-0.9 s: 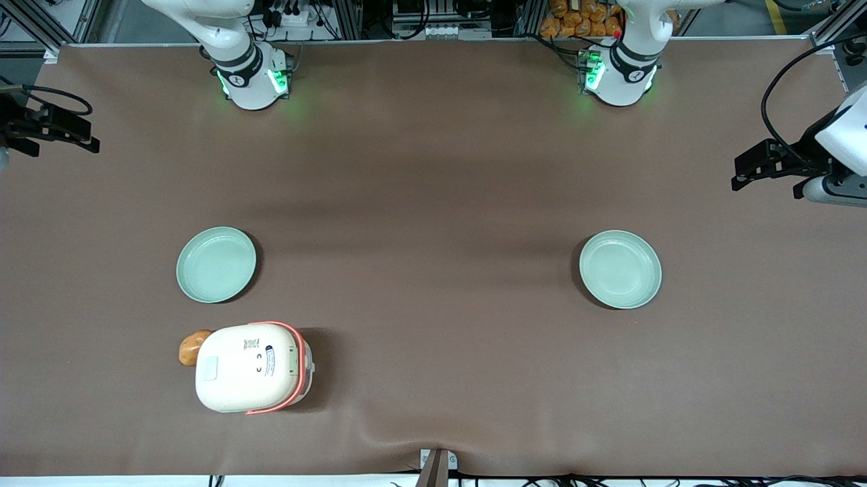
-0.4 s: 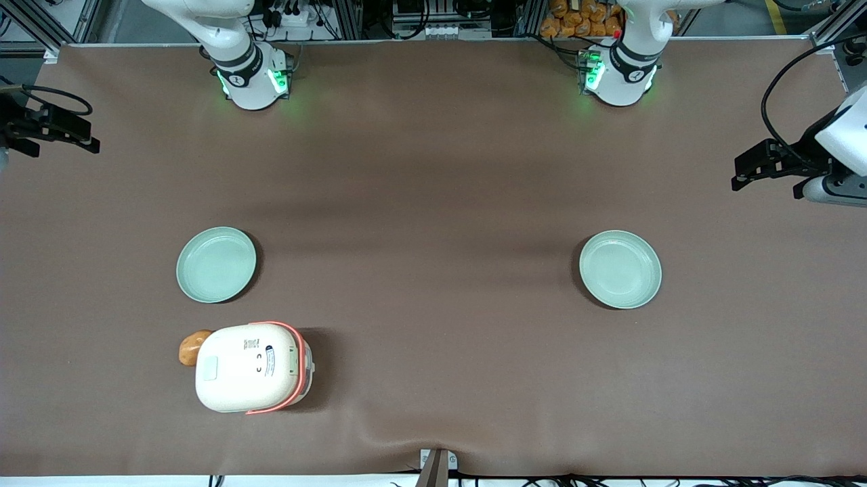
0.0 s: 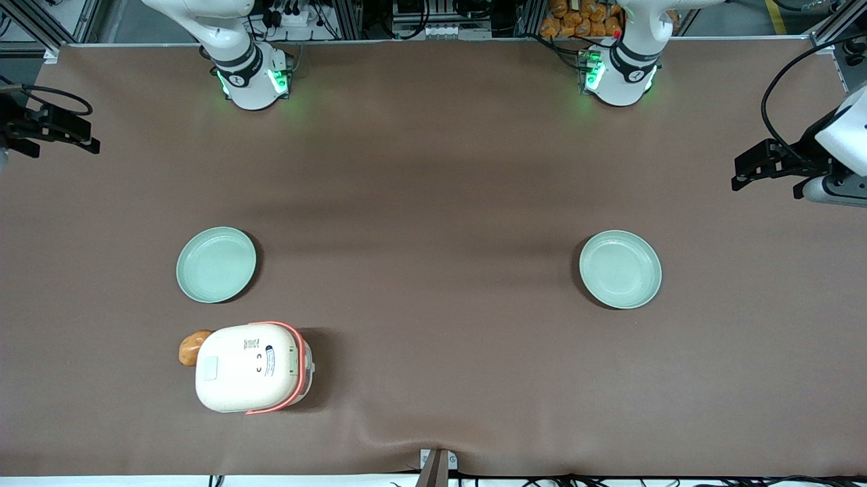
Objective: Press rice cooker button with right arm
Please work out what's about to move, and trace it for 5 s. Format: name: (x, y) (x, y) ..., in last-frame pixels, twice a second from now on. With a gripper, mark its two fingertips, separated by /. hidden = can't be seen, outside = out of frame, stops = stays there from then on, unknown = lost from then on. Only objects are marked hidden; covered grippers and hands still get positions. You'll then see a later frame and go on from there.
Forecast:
gripper: (43, 153)/(98, 149) (45, 153)/(99, 149) (48, 169)/(104, 163) (81, 241)/(131, 233) (161, 303)/(167, 302) (179, 334)/(180, 333) (196, 349)/(197, 349) (202, 359)/(202, 359) (202, 370)/(203, 370) (205, 376)/(206, 375) (208, 376)/(208, 375)

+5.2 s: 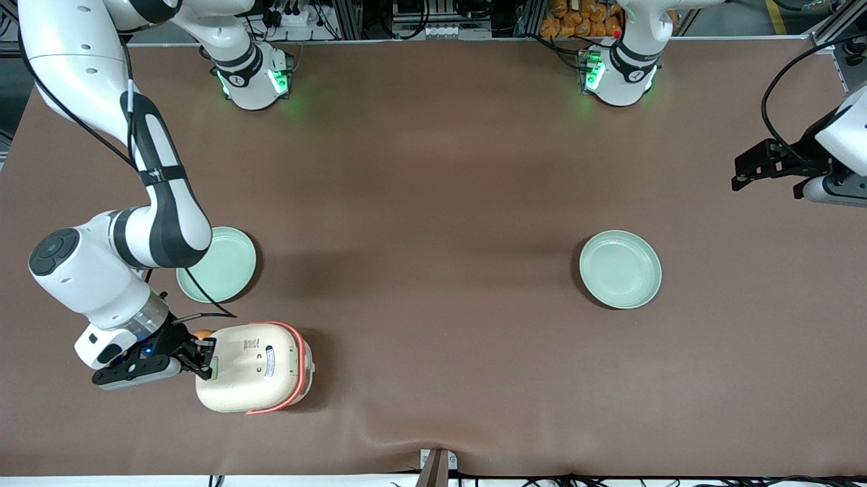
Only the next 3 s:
gripper: (209, 376)/(209, 376) (205, 379)/(212, 377) (177, 377)/(217, 366) (159, 339)/(207, 327) (141, 257)/(190, 245) (82, 187)/(133, 178) (35, 152)/(91, 150)

